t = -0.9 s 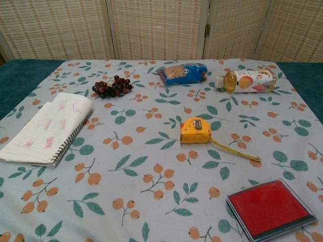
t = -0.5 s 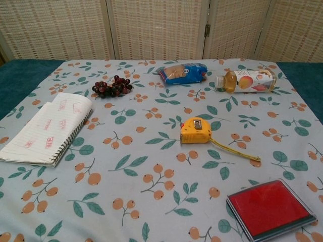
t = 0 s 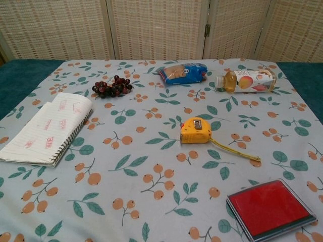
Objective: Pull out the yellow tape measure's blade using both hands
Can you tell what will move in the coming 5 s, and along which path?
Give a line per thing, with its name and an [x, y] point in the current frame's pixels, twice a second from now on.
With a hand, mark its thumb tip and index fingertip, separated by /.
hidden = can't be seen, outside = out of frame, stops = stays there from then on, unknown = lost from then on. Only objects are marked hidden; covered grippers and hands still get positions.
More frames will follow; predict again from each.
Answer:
yellow tape measure: [197, 132] [197, 132] [197, 132] [197, 132] [197, 132] [194, 124] [179, 106] [153, 94] [138, 99] [134, 104] [136, 105]
left robot hand: outside outside outside outside outside outside outside [83, 76]/[95, 17] [116, 88]/[130, 28] [128, 93]/[143, 37] [127, 92]/[141, 44]
right robot hand: outside [281, 139]/[252, 92] [223, 143]/[199, 106] [207, 144]/[186, 111] [200, 143]/[182, 116] [194, 134]/[181, 112] [178, 116]/[173, 91] [147, 103]/[150, 75] [131, 109]/[135, 80] [127, 115]/[130, 86] [129, 115]/[133, 88]

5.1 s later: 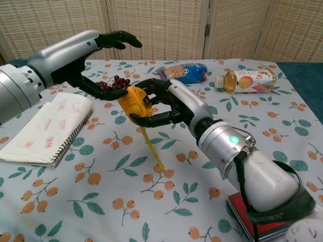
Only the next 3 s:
yellow tape measure: [136, 105] [135, 107] [135, 107] [135, 106] [141, 104] [168, 106] [205, 114]
left robot hand: [127, 91]/[141, 46] [122, 90]/[136, 49] [118, 85]/[130, 59] [114, 79]/[123, 75] [110, 77]/[113, 77] [80, 68]/[83, 66] [52, 64]/[55, 61]
right robot hand: [130, 115]/[133, 88] [129, 117]/[133, 90] [129, 117]/[133, 90] [130, 117]/[133, 90] [136, 116]/[139, 89] [170, 121]/[166, 94] [214, 130]/[204, 103]

